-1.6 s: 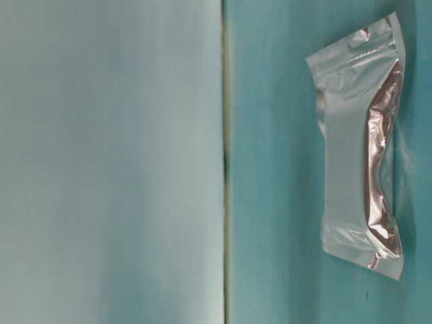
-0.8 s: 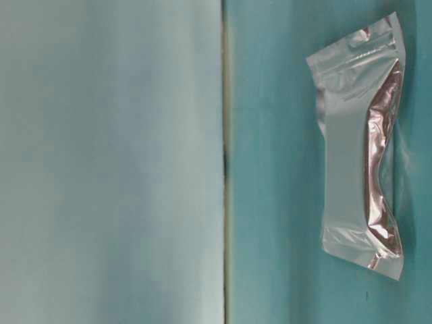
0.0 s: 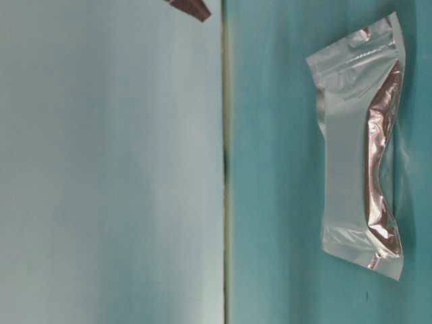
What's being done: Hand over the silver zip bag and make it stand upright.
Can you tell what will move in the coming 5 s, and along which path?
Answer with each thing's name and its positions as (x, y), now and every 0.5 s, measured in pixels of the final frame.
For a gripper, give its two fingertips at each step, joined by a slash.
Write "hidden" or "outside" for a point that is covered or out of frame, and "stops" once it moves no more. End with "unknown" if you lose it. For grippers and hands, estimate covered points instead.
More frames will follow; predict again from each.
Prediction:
silver zip bag: (359, 150) (359, 150) (359, 150) (359, 150) (359, 150) (360, 151) (352, 148) (312, 133) (281, 96) (259, 89) (244, 106)
left gripper: (207, 18)/(233, 0) (249, 47)/(278, 20) (291, 77)/(323, 40) (327, 100)/(359, 58) (338, 98)/(361, 70) (349, 97)/(362, 82) (341, 98)/(346, 94) (258, 110)/(260, 106) (200, 97)/(199, 95) (184, 96)/(184, 95) (178, 113)/(178, 113)

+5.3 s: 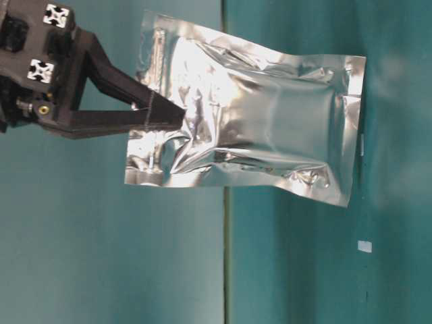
silver zip bag: (244, 112) (250, 118) (250, 130) (251, 138) (251, 141) (253, 138) stops
left gripper: (184, 119)/(184, 119) (191, 123)/(191, 123) (193, 138)/(193, 138) (197, 150)/(197, 149) (199, 154)/(198, 153) (206, 148)/(206, 147) stops
right gripper: outside outside outside (193, 310)/(184, 306) (254, 259)/(236, 253) (305, 216)/(280, 214) (326, 188)/(300, 191) (337, 166)/(304, 175) (329, 137)/(295, 154) (325, 122)/(290, 143) (329, 125)/(299, 141)

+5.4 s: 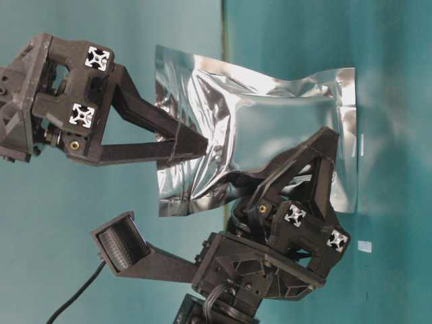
silver zip bag: (254, 136) (254, 140) (254, 141) (254, 143) (250, 147) stops
left gripper: (207, 146)/(207, 146) (207, 152)/(207, 152) (210, 151)/(207, 151) (217, 142)/(200, 143) (175, 104)/(150, 111) (131, 63)/(114, 52) (120, 19)/(101, 10) (128, 5)/(108, 0) (121, 3)/(102, 0) (115, 1)/(98, 0) (115, 0)/(98, 0)
right gripper: (331, 130)/(309, 140) (335, 137)/(315, 145) (335, 139)/(316, 146) (334, 140)/(316, 147) (333, 141)/(316, 148) (334, 141)/(317, 148) (335, 142)/(317, 149) (336, 143)/(319, 150) stops

